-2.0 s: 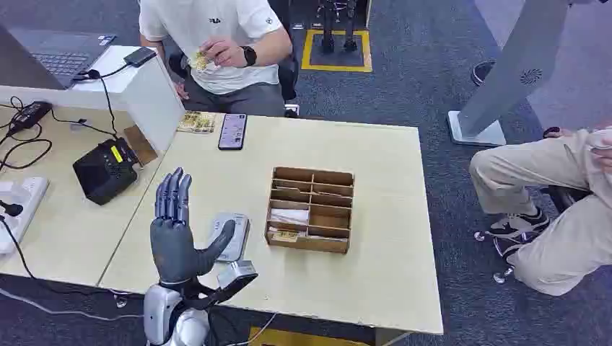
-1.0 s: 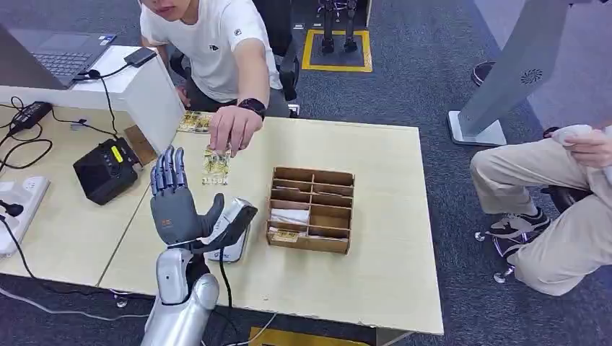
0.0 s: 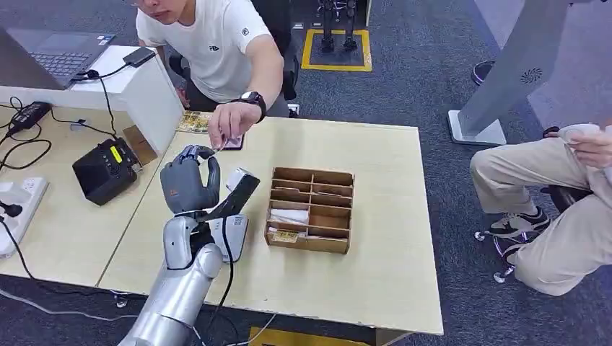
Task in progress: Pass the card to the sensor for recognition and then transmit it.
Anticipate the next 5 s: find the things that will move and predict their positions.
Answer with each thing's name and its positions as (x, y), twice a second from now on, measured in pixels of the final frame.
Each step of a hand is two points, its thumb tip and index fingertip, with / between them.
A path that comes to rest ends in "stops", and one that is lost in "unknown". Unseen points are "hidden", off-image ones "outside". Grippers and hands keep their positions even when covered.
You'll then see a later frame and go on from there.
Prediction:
yellow printed card: (213, 153) (220, 158) (205, 173) (191, 209) (190, 215) (198, 228) (205, 239) (209, 240) (229, 236) (233, 236) (240, 222)
robot hand: (212, 160)/(209, 152) (216, 162)/(212, 155) (203, 175)/(200, 168) (189, 211)/(186, 205) (188, 217)/(185, 210) (198, 233)/(195, 225) (207, 246)/(204, 237) (211, 246)/(208, 237) (233, 240)/(229, 231) (237, 241)/(234, 232) (236, 225)/(231, 216)
human hand with wristwatch on the right: (220, 141)/(214, 147) (241, 137)/(242, 148) (235, 128)/(234, 140) (238, 133)/(240, 151) (218, 196)/(226, 216) (218, 196)/(222, 213) (218, 196)/(219, 211) (220, 195)/(222, 212) (219, 198)/(222, 212) (229, 176)/(244, 193) (240, 156)/(249, 172)
bystander's hand: (586, 131)/(569, 139) (595, 145)/(581, 152) (606, 198)/(597, 204) (579, 200)/(568, 216) (572, 205)/(559, 221) (571, 205)/(559, 221) (571, 201)/(559, 216) (576, 181)/(561, 195) (575, 175)/(559, 189) (580, 164)/(561, 177) (583, 123)/(560, 134)

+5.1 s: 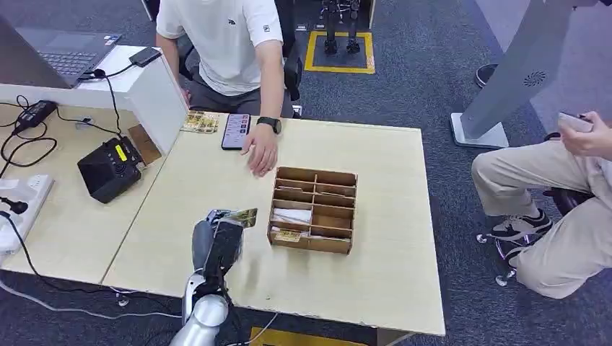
yellow printed card: (241, 219) (242, 172) (252, 141) (242, 115) (208, 113) (208, 119) stops
wooden compartment organizer: (311, 210) (311, 210) (311, 210) (311, 210) (311, 210) (311, 210) (312, 211) (314, 213) (317, 215) (321, 219) (327, 223)
robot hand: (235, 222)/(230, 213) (233, 176)/(229, 167) (243, 151)/(229, 136) (253, 147)/(218, 114) (261, 185)/(221, 130) (283, 250)/(262, 170) (296, 275)/(288, 192) (302, 274)/(305, 203) (308, 273)/(322, 214) (313, 275)/(331, 221) (317, 279)/(334, 226)
human hand with wristwatch on the right: (242, 152)/(250, 167) (238, 137)/(245, 150) (251, 132)/(253, 143) (238, 110)/(237, 117) (213, 105)/(214, 115) (231, 124)/(229, 138) (246, 142)/(247, 155) (260, 162)/(266, 169) (273, 181)/(285, 183) (281, 190)/(295, 190) (286, 193)/(299, 193)
bystander's hand: (583, 115)/(559, 125) (566, 94)/(545, 105) (570, 75)/(547, 88) (585, 75)/(557, 88) outside outside outside outside (608, 118)/(600, 126) (605, 122)/(593, 129) (600, 129)/(580, 135)

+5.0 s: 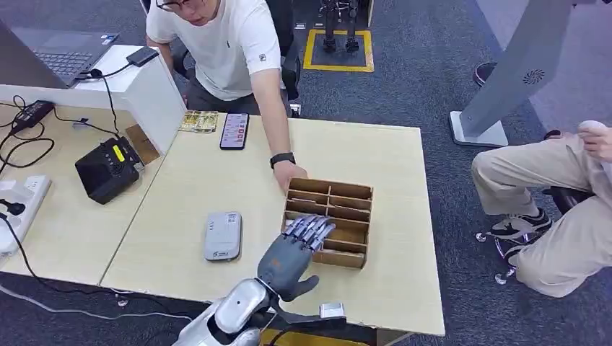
yellow printed card: hidden (311, 256) (319, 262) hidden hidden hidden (317, 251) (295, 241) (269, 227) (250, 194) (247, 150)
wooden compartment organizer: (327, 223) (339, 228) (347, 233) stops
robot hand: (317, 279)/(334, 226) (321, 278)/(336, 227) (323, 279)/(338, 228) (326, 273)/(335, 245) (328, 267)/(333, 259) (330, 267)/(336, 260) (327, 259)/(331, 251) (300, 243)/(302, 235) (268, 226)/(268, 218) (247, 193)/(244, 184) (251, 162)/(234, 144)
human hand with wristwatch on the right: (286, 193)/(299, 193) (297, 201)/(309, 200) (304, 207)/(317, 204) (304, 207)/(317, 204) (304, 208)/(316, 205) (302, 210)/(316, 207) (302, 211)/(316, 208) (287, 202)/(299, 204) (268, 190)/(279, 198) (253, 172)/(260, 184) (251, 146)/(251, 159)
bystander's hand: (600, 129)/(580, 135) (596, 132)/(573, 136) (595, 130)/(573, 134) (593, 129)/(570, 133) (591, 128)/(569, 131) (594, 126)/(572, 129) (600, 129)/(581, 133) (587, 121)/(568, 128) (570, 110)/(549, 120) (555, 100)/(533, 112) (557, 96)/(534, 107)

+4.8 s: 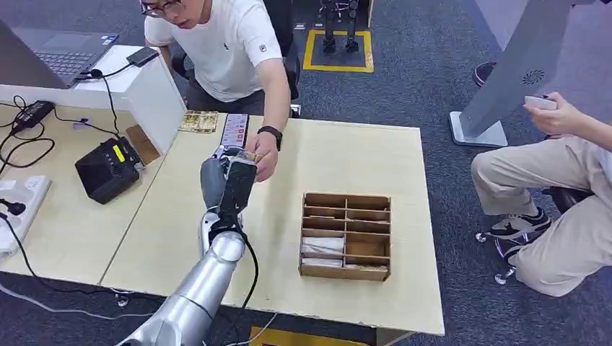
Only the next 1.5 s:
yellow printed card: (246, 156) (249, 141) (189, 117) (189, 123)
robot hand: (245, 160)/(240, 150) (259, 164)/(225, 135) (238, 164)/(191, 136) (201, 172)/(158, 140)
human hand with wristwatch on the right: (249, 155)/(250, 169) (254, 132)/(252, 144) (185, 107)/(188, 116) (185, 119)/(185, 130)
bystander's hand: (548, 96)/(526, 106) (572, 98)/(546, 108) outside outside

